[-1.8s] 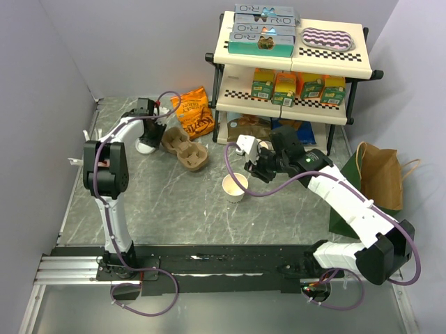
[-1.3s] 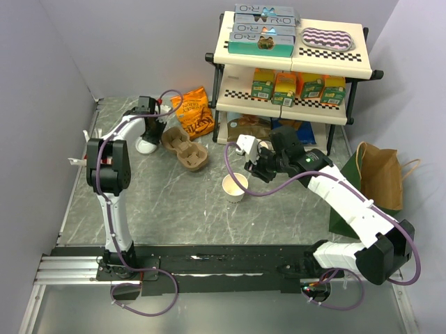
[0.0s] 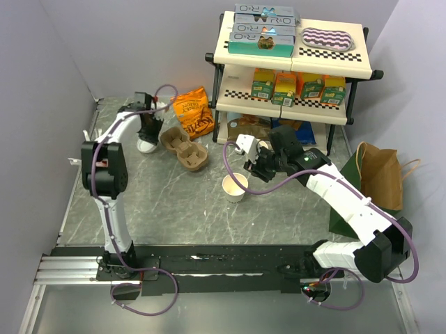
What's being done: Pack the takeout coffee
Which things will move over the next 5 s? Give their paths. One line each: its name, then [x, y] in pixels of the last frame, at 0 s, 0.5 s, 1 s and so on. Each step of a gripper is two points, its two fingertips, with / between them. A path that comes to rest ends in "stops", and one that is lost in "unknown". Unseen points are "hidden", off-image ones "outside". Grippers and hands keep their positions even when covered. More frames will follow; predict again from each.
white plastic cup lid: [146, 144] [145, 151] [143, 157] [143, 160] [144, 161] [146, 162] stops
white plastic cup lid: [146, 145] [145, 151] [143, 158] [143, 161] [144, 162] [146, 163] stops
robot's left gripper: [156, 144]/[156, 144] [150, 141]/[151, 141] [150, 156]/[152, 156] [154, 159]/[155, 159] [154, 160]/[154, 160] [155, 161]/[158, 161] [156, 161]/[158, 161] [157, 161]/[157, 161] [154, 153]/[154, 153] [148, 143]/[154, 145] [151, 156]/[162, 159]

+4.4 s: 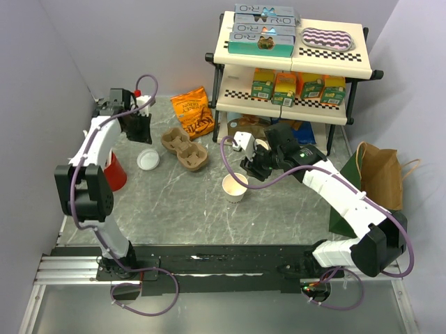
white plastic cup lid: [148, 159] [148, 161] [148, 161] [148, 161] [148, 160] [147, 158] [143, 147] [192, 151] [236, 175] [243, 179] [238, 180]
robot's left gripper: [151, 142]/[151, 142] [150, 155]/[161, 158] [154, 158]/[161, 160] [157, 159]/[161, 160] [158, 159]/[160, 159] [157, 160]/[157, 160] [153, 146]/[153, 146] [193, 150]/[193, 150] [232, 179]/[232, 179] [238, 176]/[238, 176] [234, 171]/[234, 171]
robot's right gripper: [247, 174]/[251, 164] [246, 172]/[249, 162] [246, 172]/[250, 162] [246, 172]/[250, 161] [246, 171]/[250, 161] [246, 171]/[250, 161] [246, 172]/[249, 161] [250, 151]/[257, 142] [256, 170]/[262, 160] [254, 178]/[260, 169] [251, 176]/[259, 166]

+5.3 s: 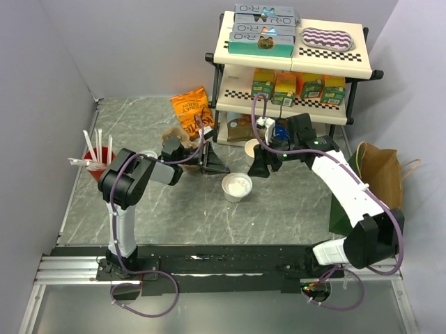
white plastic cup lid: [237, 184] [244, 208] [257, 240] [257, 241] [257, 241] [257, 241] [257, 241] [256, 235] [251, 220] [241, 193] [237, 177]
robot's left gripper: [230, 172]/[230, 171] [225, 171]/[225, 170] [211, 162]/[215, 167] [192, 161]/[197, 166] [185, 160]/[191, 165] [184, 159]/[190, 164] [183, 160]/[189, 165] [182, 160]/[189, 165] [182, 162]/[188, 168] [192, 159]/[201, 171] [200, 155]/[214, 170]
robot's right gripper: [248, 174]/[256, 165] [250, 183]/[256, 171] [260, 221]/[258, 208] [271, 244]/[266, 236] [271, 250]/[264, 244] [269, 249]/[262, 245] [270, 250]/[264, 246] [265, 244]/[264, 243] [260, 228]/[260, 228] [240, 189]/[240, 189] [239, 174]/[239, 174]

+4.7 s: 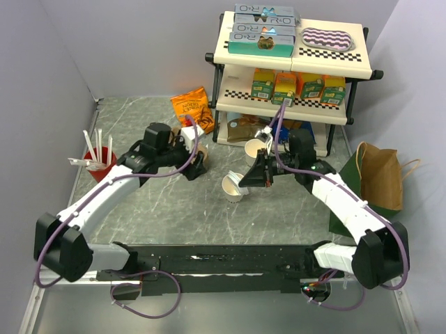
white plastic cup lid: [238, 183] [236, 175] [237, 176] [237, 183] [234, 187] [235, 189] [236, 188] [246, 187] [244, 188] [240, 189] [238, 189]
robot's left gripper: [195, 156]/[207, 170] [203, 157]/[217, 172] [219, 161]/[230, 177] [224, 162]/[235, 178] [226, 162]/[236, 178] [227, 164]/[237, 179] [226, 168]/[236, 183] [226, 170]/[235, 185] [224, 178]/[233, 193] stops
robot's right gripper: [238, 184]/[238, 184] [239, 172]/[239, 172] [240, 171]/[240, 171] [241, 178]/[241, 178] [243, 178]/[244, 179] [244, 181]/[246, 182] [244, 180]/[247, 182] [245, 182]/[248, 185] [239, 182]/[243, 184] [237, 183]/[241, 184] [234, 185]/[239, 184]

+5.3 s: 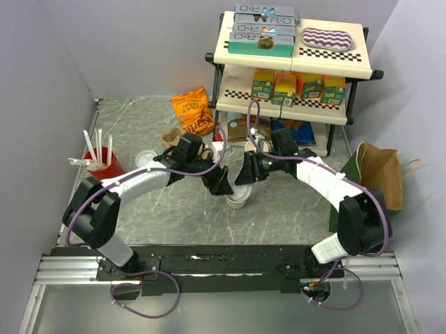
robot's right gripper: [235, 183]/[240, 181] [238, 184]/[244, 182] [237, 186]/[245, 183] [235, 187]/[243, 182] [236, 186]/[245, 180] [239, 184]/[247, 178] [241, 182]/[249, 177] [243, 180]/[251, 174] [246, 177]/[254, 172] stops

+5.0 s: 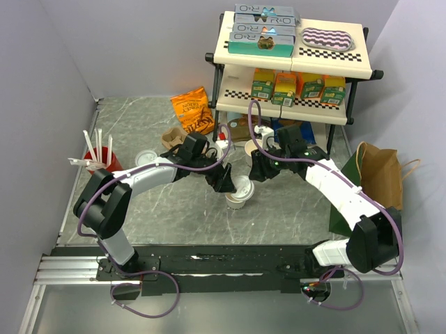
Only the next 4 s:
white plastic cup lid: [241, 188] [239, 188] [236, 190] [237, 190] [237, 190] [236, 191] [233, 192] stops
robot's left gripper: [229, 180]/[236, 191] [229, 180]/[236, 191] [229, 180]/[237, 191] [229, 180]/[236, 191] [227, 181]/[234, 191] [226, 183]/[233, 193] [209, 168]/[218, 176] [204, 189]/[213, 191] [210, 191]/[218, 192]
robot's right gripper: [250, 177]/[257, 173] [250, 181]/[256, 177] [248, 183]/[254, 179] [246, 185]/[253, 180] [242, 189]/[249, 183] [239, 191]/[246, 185] [238, 192]/[244, 185] [237, 192]/[242, 184] [234, 195]/[239, 186]

